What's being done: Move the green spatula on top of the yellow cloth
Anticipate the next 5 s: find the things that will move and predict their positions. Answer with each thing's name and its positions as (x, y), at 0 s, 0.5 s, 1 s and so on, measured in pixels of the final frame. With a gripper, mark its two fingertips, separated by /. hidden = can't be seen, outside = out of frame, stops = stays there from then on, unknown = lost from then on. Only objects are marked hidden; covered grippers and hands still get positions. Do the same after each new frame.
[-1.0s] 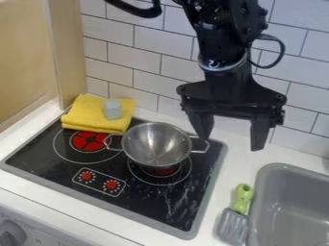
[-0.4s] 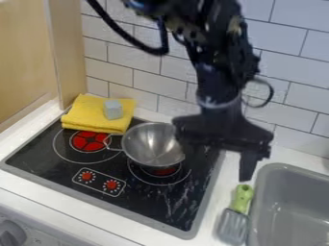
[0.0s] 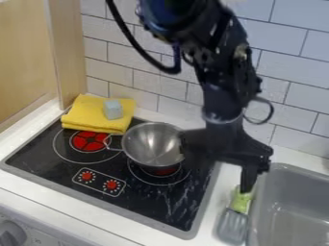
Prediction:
green-handled spatula: (236, 216) (235, 215) (236, 215) (235, 214) (239, 204) (238, 177) (187, 134) (152, 112) (131, 110) (110, 113) (99, 117)
black robot gripper: (198, 181)/(245, 193) (208, 189)/(253, 202) (217, 192)/(251, 203) (222, 193)/(245, 200) (226, 183)/(250, 190) (224, 154)/(249, 160) (173, 115)/(196, 118) (140, 99)/(160, 100) (118, 98)/(137, 99) (96, 102)/(115, 103) (85, 109)/(103, 109)

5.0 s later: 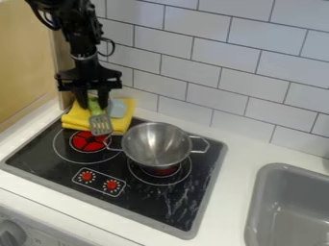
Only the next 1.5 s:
green-handled spatula: (99, 117) (100, 111) stops
black robot gripper: (85, 109)/(103, 109) (87, 106)/(106, 105) (85, 105)/(116, 102) (81, 106)/(115, 102)

